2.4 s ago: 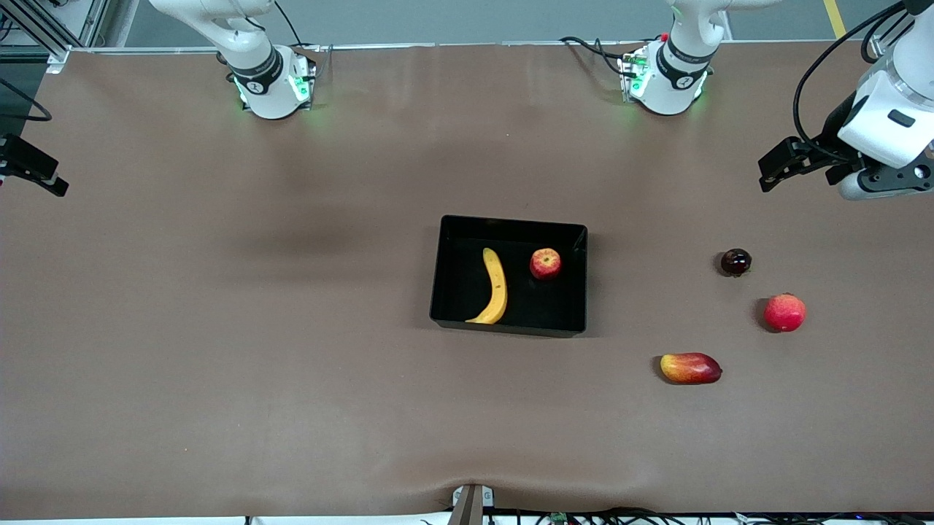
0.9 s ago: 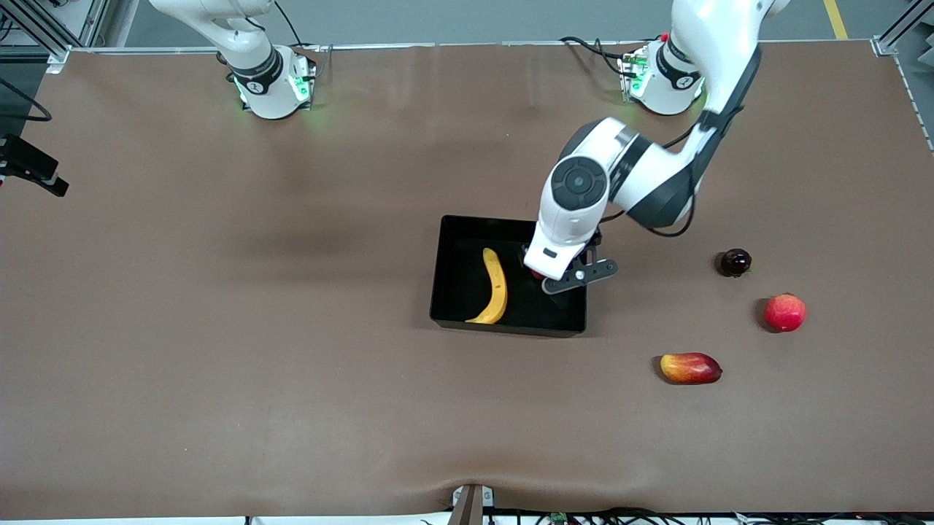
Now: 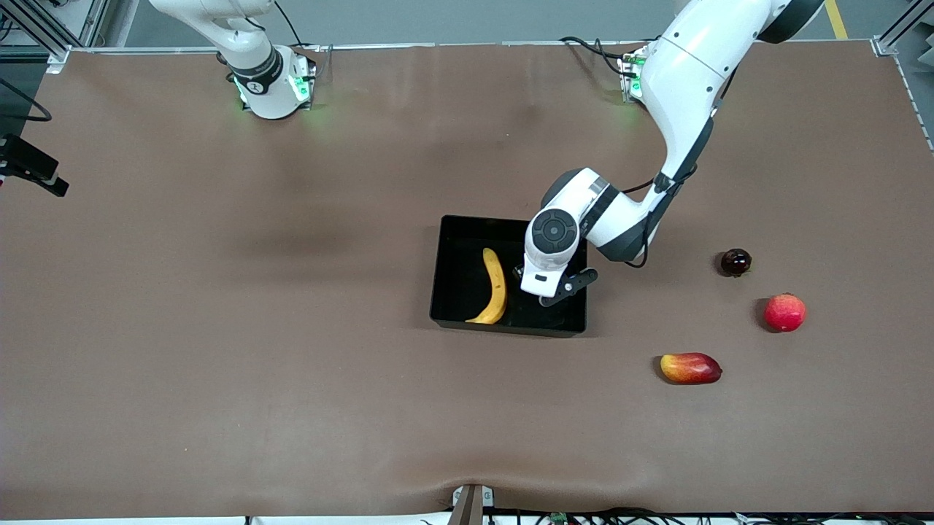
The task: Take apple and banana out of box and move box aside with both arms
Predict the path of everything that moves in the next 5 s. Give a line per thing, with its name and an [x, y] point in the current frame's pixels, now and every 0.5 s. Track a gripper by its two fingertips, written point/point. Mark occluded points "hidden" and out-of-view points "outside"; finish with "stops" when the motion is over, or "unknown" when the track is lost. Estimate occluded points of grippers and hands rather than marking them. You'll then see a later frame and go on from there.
robot's left gripper: [526, 273]/[558, 254] [535, 280]/[561, 266] [590, 302]/[623, 288] [705, 332]/[739, 321] [699, 332]/[728, 322] [688, 319]/[717, 310] [682, 321]/[723, 310] [615, 296]/[661, 287] [515, 279]/[559, 274] [476, 277]/[516, 277] [465, 274]/[501, 275]
robot's right gripper: [2, 188]/[64, 191] [3, 189]/[65, 192] [24, 205]/[83, 208] [47, 219]/[102, 222] [74, 246]/[125, 250] [65, 288]/[113, 296] [65, 289]/[111, 297] [69, 290]/[113, 298] [91, 283]/[134, 290] [121, 273]/[162, 278] [149, 265]/[189, 268]

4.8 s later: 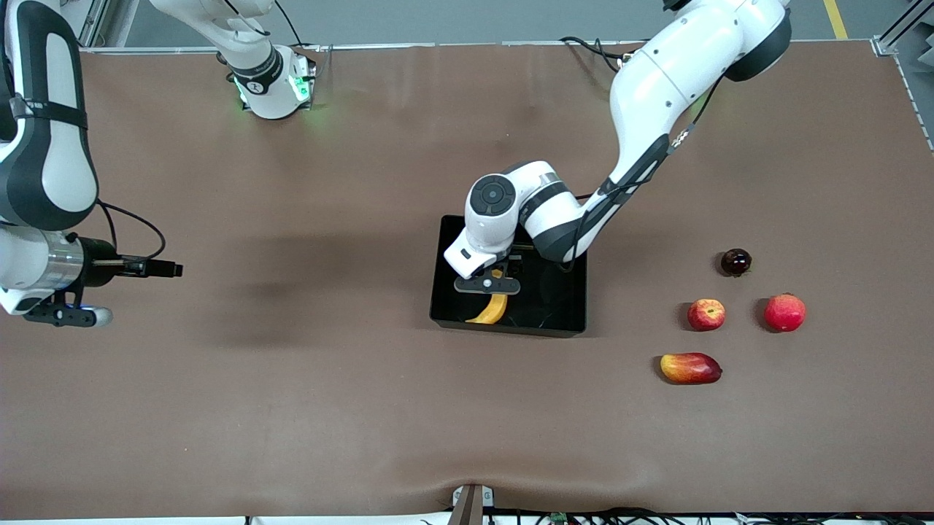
yellow banana: [492, 287] [479, 287] [472, 291] [525, 312] [634, 336] [727, 355] [752, 376] [762, 383] stops
black box: [509, 276] [509, 276] [505, 279] [506, 283] [506, 283] [506, 283] [501, 285] [469, 292] [391, 289] [301, 278] [232, 270]
robot's left gripper: [466, 272]/[505, 274] [463, 277]/[491, 278] [471, 285]/[486, 285] [515, 298]/[533, 296] [632, 323]/[649, 318] [721, 343]/[737, 336] [738, 367]/[752, 360] [752, 373]/[766, 367] [747, 377]/[764, 369] [769, 382]/[811, 366] [804, 309]/[862, 293]
robot's right gripper: [137, 267]/[178, 271] [164, 265]/[205, 266] [218, 265]/[255, 262] [282, 270]/[320, 271] [388, 284]/[426, 287] [414, 289]/[439, 290] [426, 291]/[429, 291] [393, 298]/[395, 298] [310, 288]/[312, 288] [211, 286]/[213, 287] [138, 281]/[140, 280]

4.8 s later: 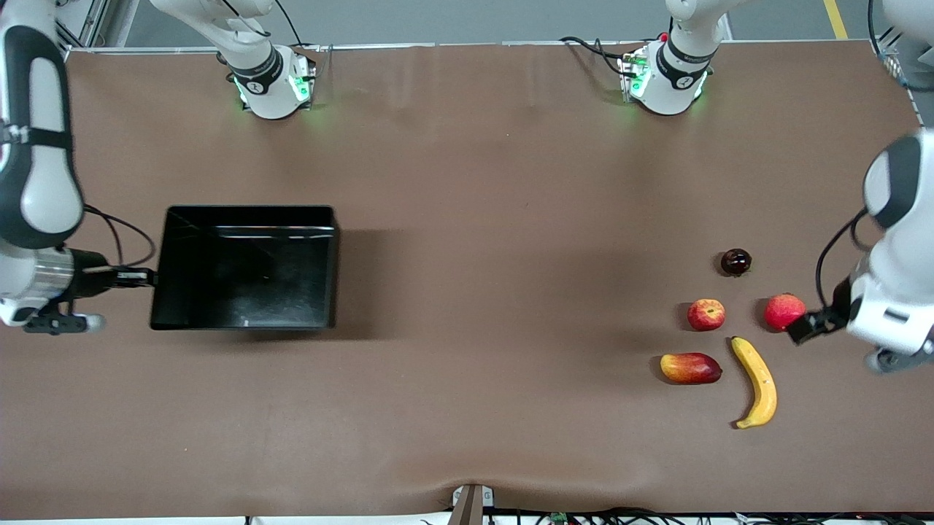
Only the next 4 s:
black box: [245, 268] [215, 271] [215, 277] stops
robot's left gripper: [796, 342]/[850, 325] [799, 275]/[861, 264] [781, 231]/[842, 224] [781, 219]/[840, 212] [771, 220]/[831, 215] [737, 208]/[795, 205] [797, 191]/[858, 183] [796, 227]/[852, 220] [798, 204]/[859, 198]
robot's right gripper: [162, 281]/[164, 281] [136, 282]/[138, 281] [143, 283]/[145, 283] [140, 283]/[142, 283] [130, 284]/[153, 277] [65, 300]/[95, 273] [29, 301]/[62, 276] [39, 281]/[86, 272] [36, 226]/[97, 218]

